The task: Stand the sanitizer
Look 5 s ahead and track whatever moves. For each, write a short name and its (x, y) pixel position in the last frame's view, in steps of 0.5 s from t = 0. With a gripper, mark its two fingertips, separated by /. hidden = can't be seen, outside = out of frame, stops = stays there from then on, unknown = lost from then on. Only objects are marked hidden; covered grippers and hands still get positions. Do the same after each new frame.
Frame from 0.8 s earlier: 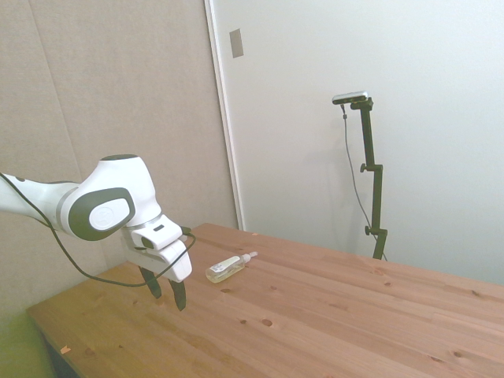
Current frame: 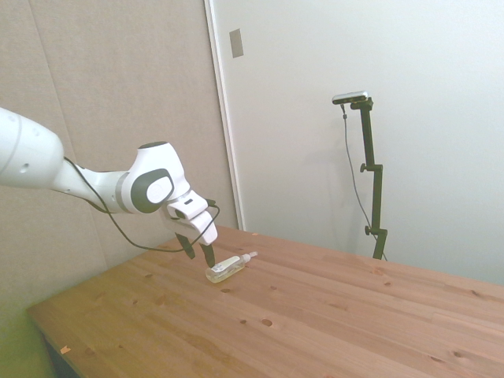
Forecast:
clear sanitizer pump bottle: (228, 268) (228, 268) (228, 268) (228, 268) (228, 268) (228, 268) (229, 269) (232, 269) (241, 259) (251, 251) (255, 247)
robot gripper: (192, 258)/(212, 267) (209, 254)/(227, 263) (226, 250)/(242, 258) (243, 246)/(257, 254) (244, 252)/(259, 259) (247, 257)/(259, 264) (250, 259)/(258, 264) (254, 258)/(259, 262) (261, 243)/(265, 246) (268, 228)/(272, 231) (265, 220)/(269, 223)

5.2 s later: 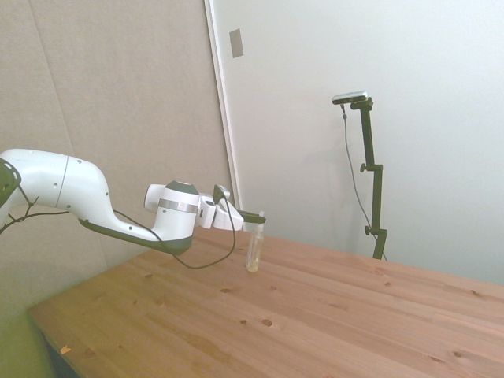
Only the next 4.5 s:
robot gripper: (261, 217)/(265, 220) (253, 219)/(257, 222) (252, 220)/(257, 223) (247, 218)/(255, 225) (245, 220)/(254, 228) (242, 225)/(250, 233) (230, 236)/(237, 240) (212, 249)/(231, 253) (188, 258)/(212, 262) (181, 263)/(207, 267)

